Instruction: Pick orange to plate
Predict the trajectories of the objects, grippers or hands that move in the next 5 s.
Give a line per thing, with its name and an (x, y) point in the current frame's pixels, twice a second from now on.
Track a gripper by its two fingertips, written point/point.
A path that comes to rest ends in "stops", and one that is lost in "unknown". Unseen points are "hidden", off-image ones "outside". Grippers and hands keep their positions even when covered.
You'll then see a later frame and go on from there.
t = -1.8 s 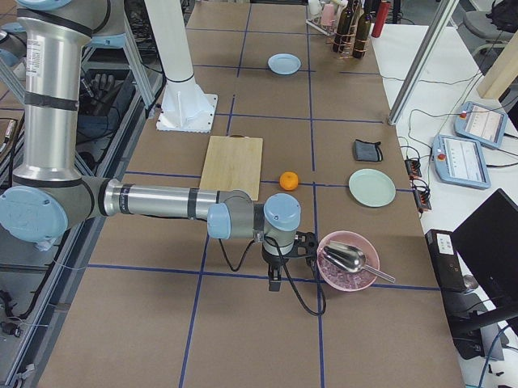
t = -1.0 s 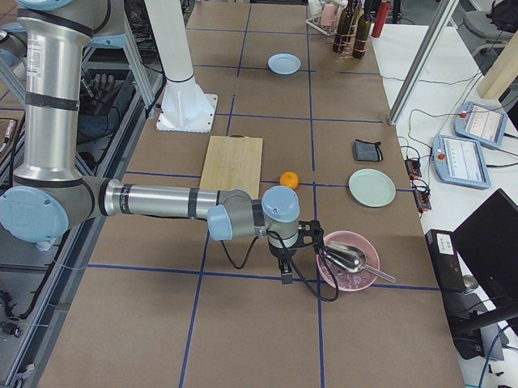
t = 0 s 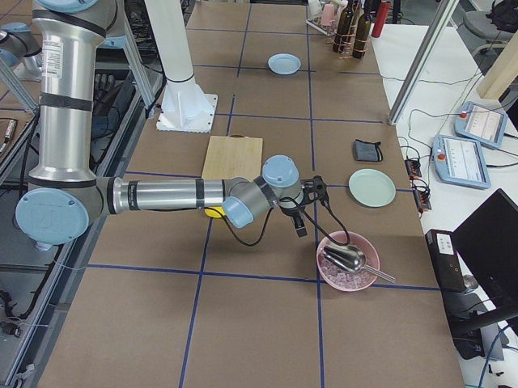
light blue plate: (284, 64) (284, 64) (284, 64) (284, 64) (284, 64) (286, 67) (292, 74) (298, 82) (297, 99) (293, 116) (292, 117)
robot's left gripper: outside (294, 6)/(288, 11) (289, 28)/(288, 32) (287, 48)/(287, 52) (287, 54)/(287, 57) (287, 57)/(287, 57) (288, 56)/(288, 56) (299, 64)/(299, 64) (294, 92)/(294, 93) (291, 105)/(291, 105) (291, 104)/(291, 105)

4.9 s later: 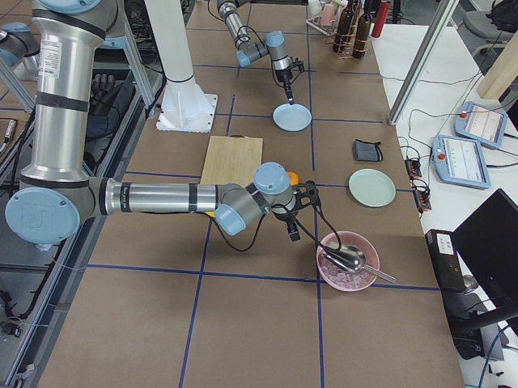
robot's left gripper: (291, 105)/(291, 106) (291, 84)/(289, 90) (305, 39)/(298, 46) (305, 4)/(298, 10) outside outside stops
robot's right gripper: (289, 211)/(296, 235) (291, 208)/(299, 231) (293, 201)/(301, 224) (293, 199)/(300, 223) (301, 189)/(309, 211) (305, 171)/(311, 190) (297, 163)/(302, 180) (291, 166)/(295, 182) (289, 171)/(293, 187) stops

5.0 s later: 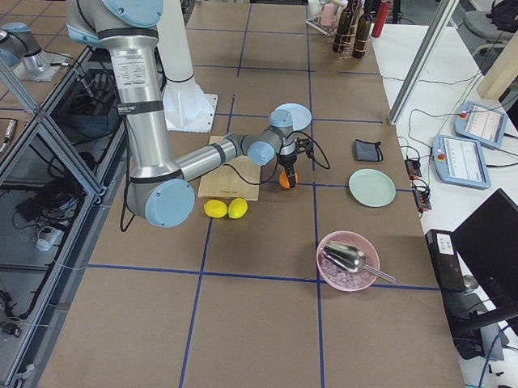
orange: (288, 179) (290, 151) (292, 122) (292, 116) stops
robot's right gripper: (288, 173)/(293, 187) (289, 157)/(293, 169) (293, 117)/(293, 127) (300, 108)/(299, 116) (297, 111)/(296, 119) (294, 110)/(294, 119) (304, 101)/(304, 113) (329, 112)/(333, 127) (344, 162)/(355, 182) (307, 221)/(315, 246) (277, 250)/(278, 278)

